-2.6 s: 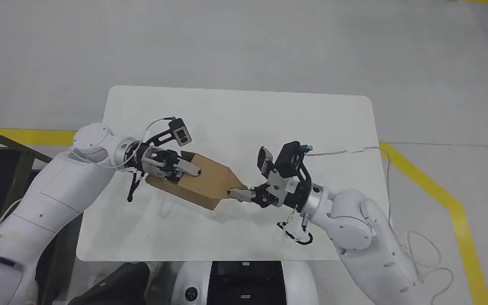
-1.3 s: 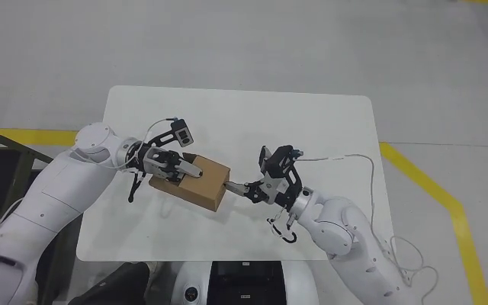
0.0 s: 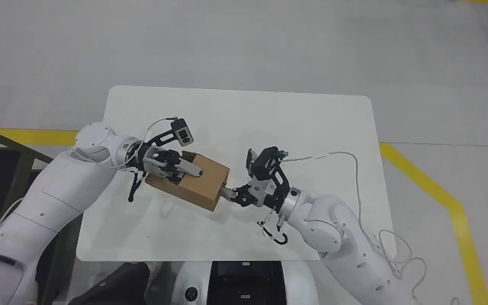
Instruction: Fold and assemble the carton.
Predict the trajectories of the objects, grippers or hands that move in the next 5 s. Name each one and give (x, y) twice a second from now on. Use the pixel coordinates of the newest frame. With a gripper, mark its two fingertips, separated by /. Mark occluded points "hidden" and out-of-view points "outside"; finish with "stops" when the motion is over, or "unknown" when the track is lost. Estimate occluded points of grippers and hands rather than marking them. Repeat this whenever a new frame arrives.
brown cardboard carton: (191, 180) (191, 173) (195, 169) (205, 168) (214, 165) (217, 164) stops
robot's left gripper: (203, 174)/(203, 174) (201, 172)/(201, 172) (212, 172)/(213, 172) (216, 171)/(216, 171) (220, 168)/(241, 178) (230, 146)/(255, 153) (203, 111)/(212, 133) (164, 104)/(171, 135) (140, 97)/(148, 129) stops
robot's right gripper: (213, 193)/(243, 156) (225, 192)/(256, 157) (232, 212)/(260, 165) (240, 220)/(267, 172) (243, 226)/(269, 178) (236, 245)/(261, 188) (232, 244)/(254, 187) (215, 229)/(243, 177) (203, 214)/(235, 170) (209, 197)/(246, 168) (223, 177)/(262, 159)

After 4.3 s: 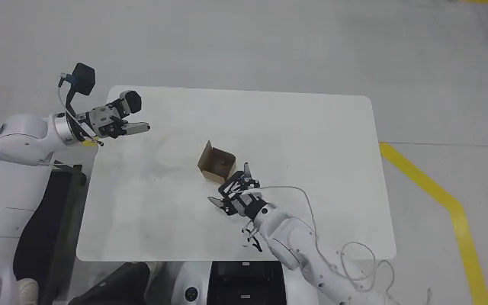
brown cardboard carton: (217, 164) (217, 164) (221, 159) (226, 154) (232, 150) (247, 143) (253, 141) (255, 140) (263, 142) (265, 143) (268, 144)
robot's right gripper: (208, 201)/(243, 168) (217, 186)/(254, 164) (244, 160)/(285, 148) (215, 177)/(255, 157) (222, 164)/(264, 150) (260, 145)/(304, 141) (235, 154)/(279, 143) (240, 139)/(285, 134) (266, 140)/(312, 142) (254, 147)/(299, 147) (274, 144)/(304, 147)

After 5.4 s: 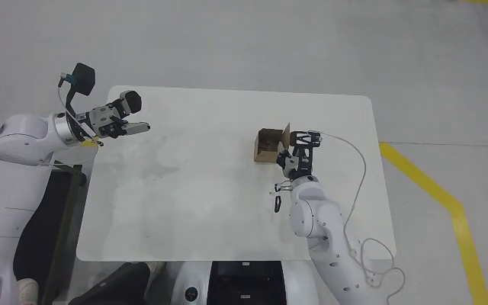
brown cardboard carton: (271, 145) (271, 145) (267, 143) (251, 146) (239, 154) (240, 157) (242, 156) (244, 153) (244, 151) (239, 151) (234, 152)
robot's left gripper: (140, 98)/(149, 130) (140, 98)/(149, 130) (140, 98)/(149, 130) (140, 98)/(149, 130) (140, 98)/(149, 130) (140, 98)/(149, 130) (140, 98)/(149, 130) (164, 109)/(171, 148) (186, 122)/(196, 175) (187, 123)/(197, 175) (200, 138)/(207, 190)
robot's right gripper: (278, 144)/(296, 145) (278, 140)/(295, 141) (283, 140)/(286, 140) (266, 139)/(267, 139) (242, 152)/(242, 152) (254, 153)/(254, 153) (255, 152)/(255, 152) (264, 149)/(264, 149) (253, 153)/(253, 153) (252, 152)/(252, 152) (246, 152)/(246, 152)

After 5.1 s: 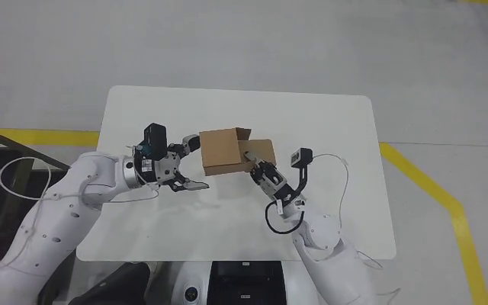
brown cardboard carton: (233, 152) (227, 155) (226, 156) (225, 155) (222, 155) (221, 157) (224, 163) (227, 169) (229, 174) (231, 183) (233, 187)
robot's left gripper: (201, 138)/(208, 190) (204, 140)/(211, 192) (208, 145)/(213, 185) (209, 148)/(214, 182) (205, 148)/(210, 181) (205, 151)/(210, 181) (209, 158)/(212, 189) (210, 160)/(213, 192) (213, 165)/(214, 197) (217, 171)/(217, 205) (219, 174)/(218, 207)
robot's right gripper: (246, 153)/(246, 153) (240, 156)/(240, 156) (238, 156)/(238, 156) (238, 156)/(238, 156) (260, 149)/(248, 161) (276, 149)/(274, 151) (254, 158)/(254, 158) (246, 169)/(246, 169) (233, 176)/(233, 175) (225, 182)/(225, 182) (215, 188)/(215, 188)

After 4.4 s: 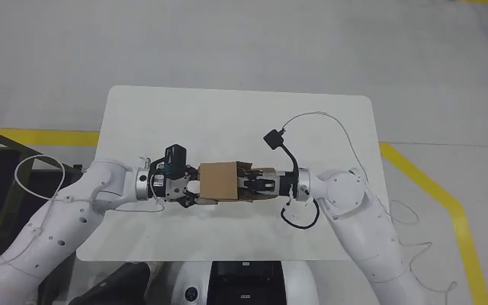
brown cardboard carton: (231, 182) (233, 186) (233, 189) (233, 191) (234, 192) (233, 196) (235, 198) (236, 199) (235, 199) (238, 192) (236, 194)
robot's left gripper: (217, 170)/(217, 204) (218, 173)/(218, 207) (219, 173)/(218, 209) (210, 155)/(209, 209) (193, 140)/(195, 190) (199, 140)/(199, 193) (206, 146)/(204, 201) (198, 143)/(198, 194) (204, 151)/(203, 203) (199, 148)/(200, 196) (208, 160)/(205, 211)
robot's right gripper: (226, 181)/(226, 181) (216, 187)/(216, 187) (213, 189)/(213, 189) (217, 186)/(216, 186) (217, 190)/(217, 190) (212, 197)/(212, 197) (206, 199)/(206, 199) (210, 196)/(210, 196) (207, 197)/(207, 197) (211, 186)/(211, 186) (207, 191)/(207, 190)

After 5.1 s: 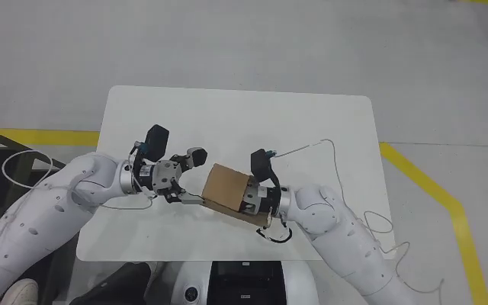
brown cardboard carton: (235, 195) (233, 193) (236, 191) (240, 189) (234, 192) (234, 192) (231, 188) (226, 183) (222, 178) (221, 174) (219, 169)
robot's left gripper: (207, 153)/(203, 205) (202, 145)/(200, 199) (201, 142)/(199, 196) (212, 155)/(207, 212) (218, 161)/(211, 218) (221, 168)/(215, 214) (219, 169)/(215, 207) (213, 165)/(209, 199) (206, 160)/(203, 193) (196, 147)/(196, 179) (199, 147)/(201, 180)
robot's right gripper: (206, 191)/(206, 191) (206, 190)/(206, 189) (212, 186)/(212, 185) (213, 190)/(213, 190) (206, 194)/(206, 194) (206, 194)/(206, 194) (207, 193)/(206, 187) (216, 192)/(216, 174) (230, 183)/(232, 168) (244, 181)/(244, 176) (235, 178)/(236, 177)

